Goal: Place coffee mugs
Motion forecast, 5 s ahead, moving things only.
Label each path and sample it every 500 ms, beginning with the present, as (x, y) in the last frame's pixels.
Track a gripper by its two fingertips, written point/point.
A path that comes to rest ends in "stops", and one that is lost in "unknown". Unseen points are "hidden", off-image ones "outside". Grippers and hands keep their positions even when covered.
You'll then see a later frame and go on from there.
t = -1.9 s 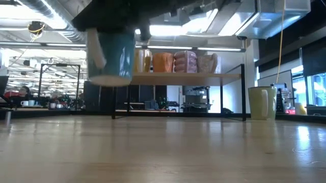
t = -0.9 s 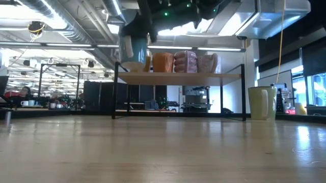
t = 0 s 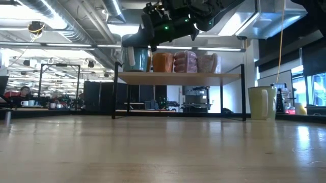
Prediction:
robot's right gripper: (123, 40)/(123, 40) (123, 41)/(124, 41) (124, 45)/(126, 47) (130, 39)/(133, 42) (145, 28)/(147, 33) outside outside outside outside outside outside

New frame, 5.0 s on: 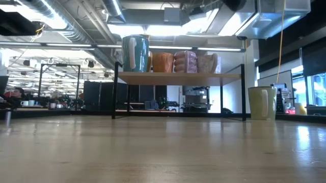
red mug with white handle: hidden hidden (113, 70) (119, 76) (124, 81) (125, 82) (124, 82) (133, 81) (145, 80) (150, 62) (153, 41)
robot's left gripper: outside (90, 53)/(89, 52) (128, 76)/(128, 75) (132, 78)/(130, 75) outside outside outside outside outside outside outside
robot's right gripper: outside outside/(202, 14) outside/(213, 19) outside/(226, 27) (215, 17)/(206, 40) (179, 24)/(176, 52) (144, 43)/(145, 67) (136, 47)/(137, 57) (136, 45)/(136, 47) outside outside

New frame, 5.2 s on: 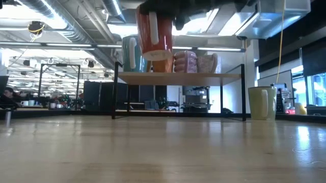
red mug with white handle: (154, 32) (159, 40) (160, 45) (161, 48) (162, 51) (162, 53) stops
robot's right gripper: (141, 1)/(141, 2) (149, 17)/(149, 17) (151, 24)/(151, 25) (153, 27)/(153, 27) (156, 30)/(156, 30) (152, 33)/(152, 33) (152, 36)/(153, 38) (153, 38)/(154, 43) (153, 42)/(155, 47) (159, 40)/(161, 46) (181, 31)/(182, 38)

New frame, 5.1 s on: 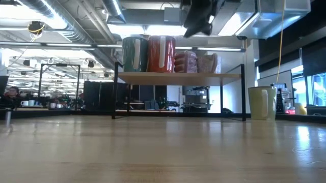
robot's right gripper: (184, 23)/(185, 31) outside outside outside outside outside outside outside outside outside outside

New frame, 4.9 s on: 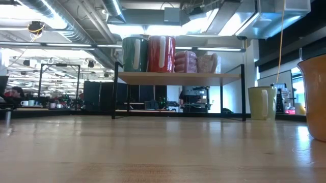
wide mustard-yellow mug: (316, 97) (314, 97) (307, 97) (304, 94) (307, 62) (301, 28) (248, 21) (187, 23) (193, 31) (194, 41) (194, 46)
robot's right gripper: outside outside outside (319, 80)/(318, 82) outside outside outside (164, 8)/(164, 9) (189, 10)/(189, 11) (186, 24)/(186, 25) (188, 27)/(187, 28)

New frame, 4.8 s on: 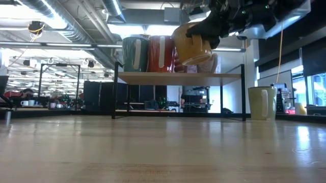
wide mustard-yellow mug: (193, 44) (196, 50) (195, 52) (193, 53) (193, 53) (194, 52) (196, 54) (196, 55) (194, 56) stops
robot's right gripper: (186, 26)/(186, 27) (188, 32)/(188, 33) (188, 36)/(188, 36) (186, 39)/(186, 39) (186, 39)/(186, 40) (187, 37)/(187, 38) (189, 40)/(189, 40) (186, 43)/(186, 43) (185, 43)/(185, 43) (182, 45)/(182, 46) (183, 51)/(184, 55)

